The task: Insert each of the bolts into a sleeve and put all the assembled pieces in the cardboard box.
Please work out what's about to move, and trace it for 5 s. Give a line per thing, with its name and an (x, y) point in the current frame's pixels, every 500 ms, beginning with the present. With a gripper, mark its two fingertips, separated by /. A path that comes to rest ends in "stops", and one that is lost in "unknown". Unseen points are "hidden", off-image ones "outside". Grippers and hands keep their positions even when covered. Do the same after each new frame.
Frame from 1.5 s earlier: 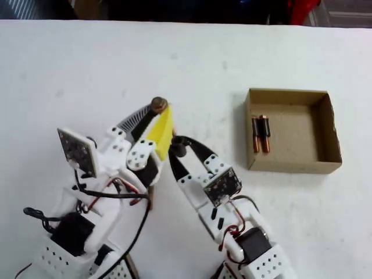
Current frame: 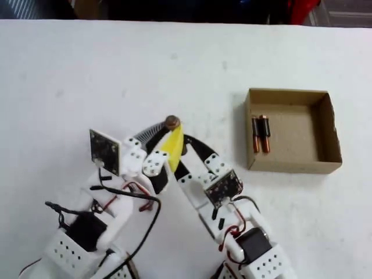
copper-coloured bolt: (175, 133) (177, 137) (180, 142) (182, 146) (204, 145) (226, 144) hidden hidden hidden hidden hidden
black sleeve: (180, 146) (180, 145) (181, 145) (181, 144) (203, 144) (225, 143) hidden hidden hidden hidden hidden
left gripper: (166, 122)/(180, 123) (165, 121)/(184, 125) (165, 119)/(187, 126) (165, 118)/(191, 128) (136, 126)/(152, 132) (106, 134)/(113, 136) (95, 147)/(98, 147) (96, 162)/(99, 163) (99, 173)/(103, 173) (101, 176)/(105, 176) (101, 176)/(105, 176)
right gripper: (172, 145)/(186, 138) (172, 144)/(187, 137) (173, 144)/(187, 137) (173, 144)/(188, 137) (195, 141)/(210, 136) (218, 139)/(232, 135) (246, 133)/(260, 131) (278, 124)/(291, 124) (287, 122)/(300, 121) (274, 123)/(287, 122) (264, 114)/(280, 111)

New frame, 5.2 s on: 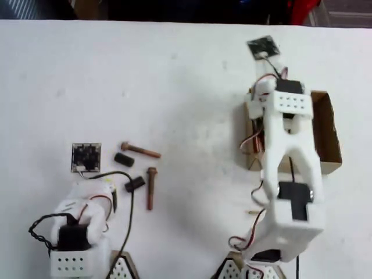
left gripper: (101, 176)/(105, 176) (88, 178)/(92, 178) (76, 180)/(79, 180) (68, 184)/(72, 183) (57, 189)/(61, 188) (49, 194)/(52, 192) (42, 199)/(45, 197) (39, 201)/(42, 199) stops
right gripper: (262, 108)/(279, 103) (208, 119)/(222, 112) (155, 131)/(166, 120) (147, 149)/(155, 136) (139, 164)/(144, 150) (135, 173)/(139, 159) (137, 178)/(140, 164) (134, 188)/(135, 173) (134, 191)/(134, 177) (136, 190)/(134, 178) (135, 183)/(135, 172)

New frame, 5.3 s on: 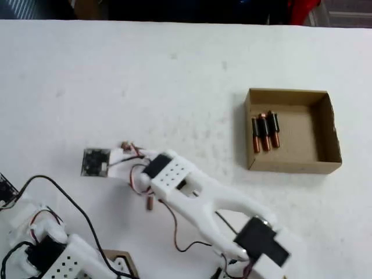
left gripper: (38, 202)/(42, 199) (38, 202)/(42, 199) (48, 194)/(51, 192) (64, 188)/(67, 187) (80, 181)/(83, 181) (83, 180)/(87, 180) (84, 180)/(88, 180) (80, 181)/(84, 181) (77, 182)/(81, 182) (87, 178)/(91, 178) (113, 168)/(118, 169)
right gripper: (135, 177)/(136, 166) (171, 144)/(180, 136) (202, 142)/(213, 137) (200, 150)/(211, 144) (199, 157)/(210, 151) (200, 159)/(211, 154) (199, 130)/(210, 124) (202, 143)/(213, 137) (204, 161)/(216, 154) (206, 161)/(217, 155) (211, 155)/(223, 150)

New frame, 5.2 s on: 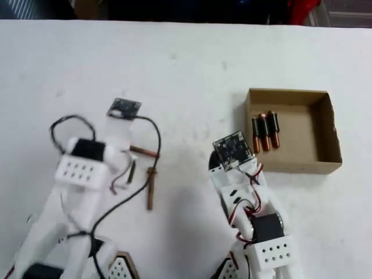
copper-coloured bolt: (151, 188) (151, 188) (152, 185) (154, 183) (157, 184) (160, 185) (162, 185) (162, 185) (162, 185) (161, 185) (160, 183)
left gripper: (123, 164)/(128, 166) (138, 170)/(155, 171) (141, 169)/(159, 169) (146, 169)/(159, 170) (150, 172)/(162, 175) (154, 175)/(164, 179) (158, 178)/(167, 183) (159, 178)/(171, 184) (159, 178)/(172, 185) (159, 177)/(171, 183) (158, 172)/(170, 177)

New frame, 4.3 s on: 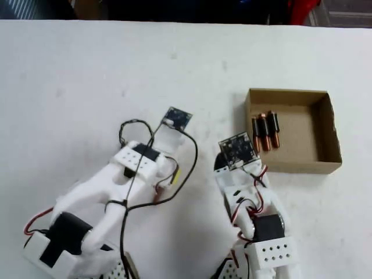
black sleeve: hidden hidden hidden (216, 150) (197, 149) (177, 147) (163, 148) (159, 150) (170, 143) stops
copper-coloured bolt: (162, 185) (160, 184) (158, 182) (151, 174) hidden (126, 128) (118, 115) (144, 112) (164, 115) (164, 118) (165, 123)
left gripper: (159, 178)/(172, 185) (158, 174)/(170, 179) (157, 169)/(169, 174) (150, 158)/(162, 162) (129, 141)/(141, 143) (119, 123)/(131, 125) (106, 102)/(120, 103) (134, 97)/(150, 100) (154, 101)/(170, 104) (154, 105)/(170, 106) (156, 110)/(171, 111)
right gripper: (219, 153)/(231, 150) (219, 153)/(231, 150) (219, 153)/(231, 150) (211, 153)/(223, 148) (191, 152)/(202, 146) (170, 148)/(182, 141) (155, 149)/(169, 142) (152, 152)/(165, 144) (163, 145)/(176, 137) stops

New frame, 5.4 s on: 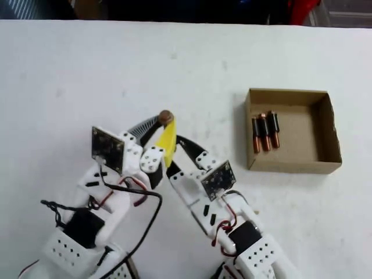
black sleeve: (170, 144) (170, 143) (170, 143) (170, 143) (169, 143) (167, 143) (167, 143) (168, 143) (182, 140) (210, 131) (233, 115)
copper-coloured bolt: (168, 129) (169, 132) (170, 135) (170, 134) (169, 137) (166, 138) (166, 140) (170, 146) (182, 142) (211, 133) (234, 117)
left gripper: (160, 117)/(174, 118) (161, 120)/(175, 122) (162, 123)/(176, 126) (163, 121)/(177, 124) (160, 119)/(176, 123) (154, 113)/(173, 119) (153, 108)/(173, 114) (142, 99)/(155, 104) (114, 95)/(117, 96) (96, 111)/(99, 112) (94, 137)/(97, 137)
right gripper: (163, 145)/(176, 137) (163, 145)/(176, 137) (163, 145)/(176, 137) (163, 145)/(176, 137) (162, 145)/(175, 137) (160, 146)/(174, 138) (160, 146)/(173, 137) (161, 145)/(174, 137) (174, 141)/(187, 134) (203, 133)/(217, 127) (225, 118)/(240, 115)

